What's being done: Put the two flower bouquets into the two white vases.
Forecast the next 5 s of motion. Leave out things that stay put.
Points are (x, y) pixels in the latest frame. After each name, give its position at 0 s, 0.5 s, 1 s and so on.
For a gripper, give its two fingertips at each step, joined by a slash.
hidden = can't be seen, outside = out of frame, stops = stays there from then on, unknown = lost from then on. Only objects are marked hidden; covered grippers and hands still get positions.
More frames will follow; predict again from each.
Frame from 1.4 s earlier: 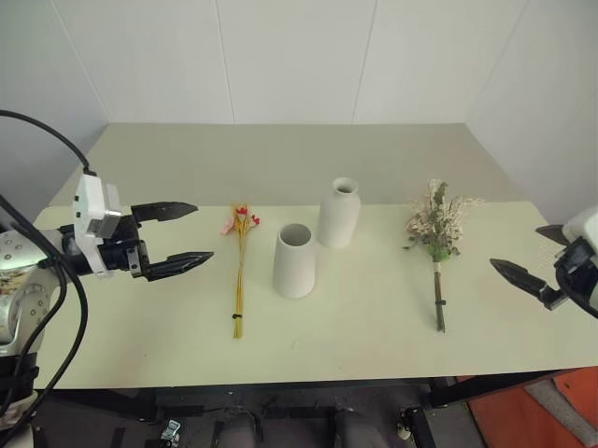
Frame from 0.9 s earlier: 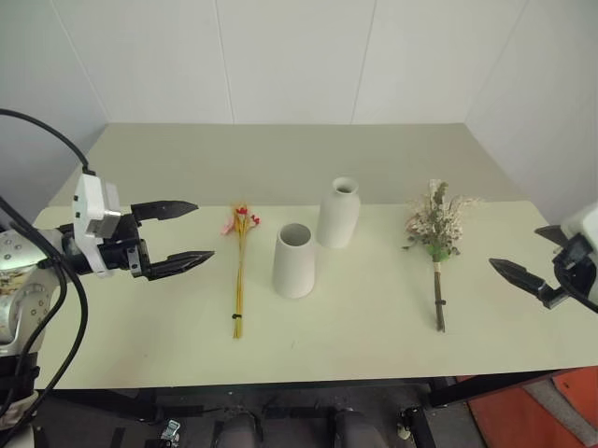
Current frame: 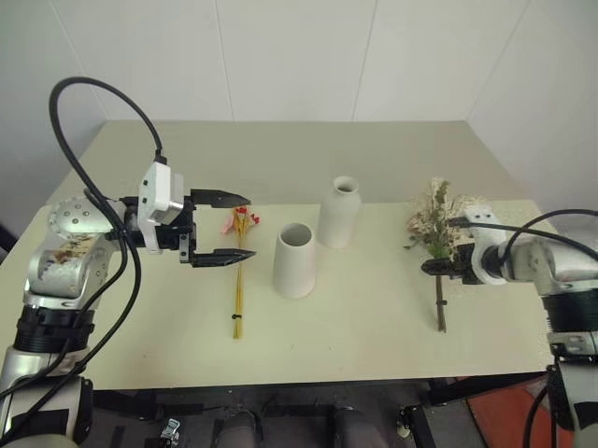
cream and pink bouquet with green leaves: (438, 245) (440, 218) (461, 56) (403, 53) (396, 75) (382, 94) (367, 114) (364, 122) (370, 122) stops
yellow-stemmed bouquet with red flowers: (240, 264) (239, 264) (236, 264) (235, 264) (235, 264) (235, 264) (235, 264) (238, 264) (241, 264) (245, 259) (222, 128)
left gripper: (251, 203)/(256, 253) (245, 208)/(252, 258) (224, 208)/(237, 252) (210, 222)/(227, 261) (207, 223)/(225, 262) (199, 230)/(221, 264) (192, 236)/(216, 267) (221, 247)/(230, 262) (255, 261)/(255, 267) (263, 264)/(263, 267) (240, 154)/(240, 157)
right gripper: (428, 263)/(421, 268) (432, 240)/(431, 244) (439, 71)/(435, 74) (379, 74)/(374, 77) (372, 110)/(366, 113) (374, 145)/(357, 156) (376, 180)/(348, 199) (387, 201)/(356, 227) (403, 200)/(372, 228) (415, 197)/(382, 225) (448, 226)/(416, 256)

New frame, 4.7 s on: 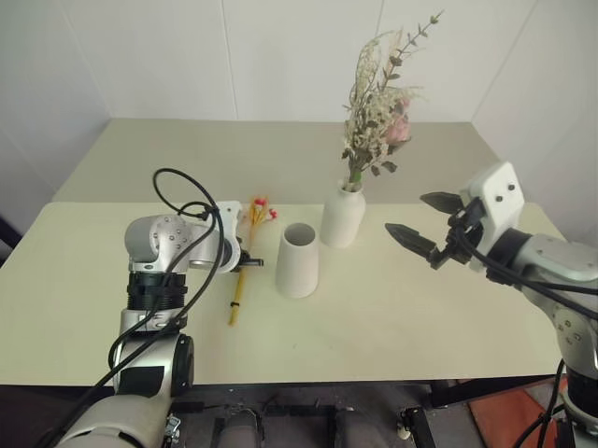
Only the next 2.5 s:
yellow-stemmed bouquet with red flowers: (247, 255) (227, 87) (287, 97) (308, 128) (304, 175) (299, 175)
left gripper: (263, 261)/(263, 264) (244, 118)/(245, 121) (296, 129)/(298, 132) (297, 183)/(301, 190) (242, 218)/(254, 246) (195, 208)/(209, 249)
right gripper: (420, 197)/(385, 225) (457, 239)/(426, 270) (456, 249)/(424, 281) (455, 250)/(422, 282) (459, 253)/(427, 285) (497, 249)/(466, 282)

